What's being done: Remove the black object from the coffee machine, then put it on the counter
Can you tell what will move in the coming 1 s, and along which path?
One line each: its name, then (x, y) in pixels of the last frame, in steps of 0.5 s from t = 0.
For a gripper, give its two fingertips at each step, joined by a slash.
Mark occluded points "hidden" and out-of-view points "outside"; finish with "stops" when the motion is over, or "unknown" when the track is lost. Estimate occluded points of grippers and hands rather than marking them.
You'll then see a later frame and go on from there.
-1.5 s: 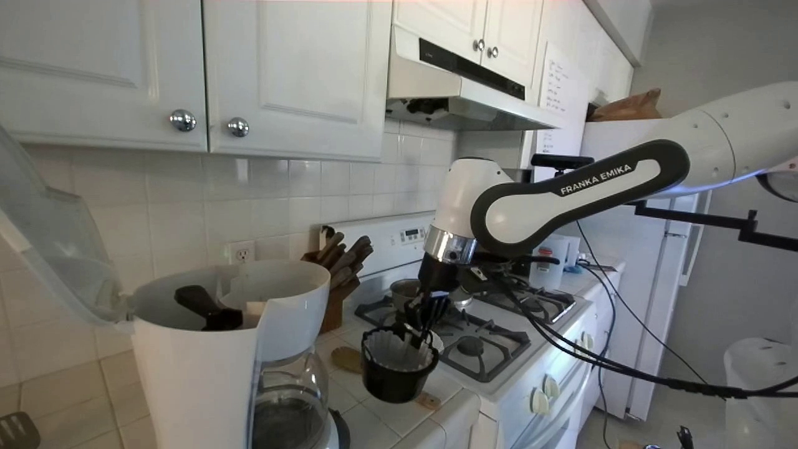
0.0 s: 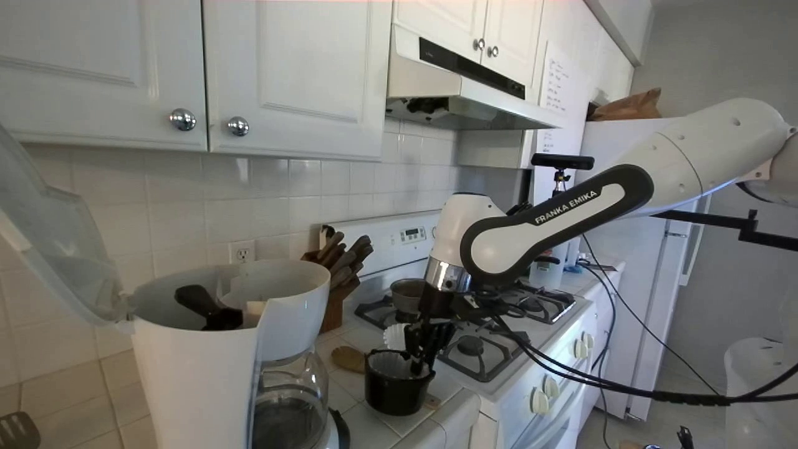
gripper: (426, 369)/(416, 372) (432, 360)/(406, 368) (424, 334)/(395, 339)

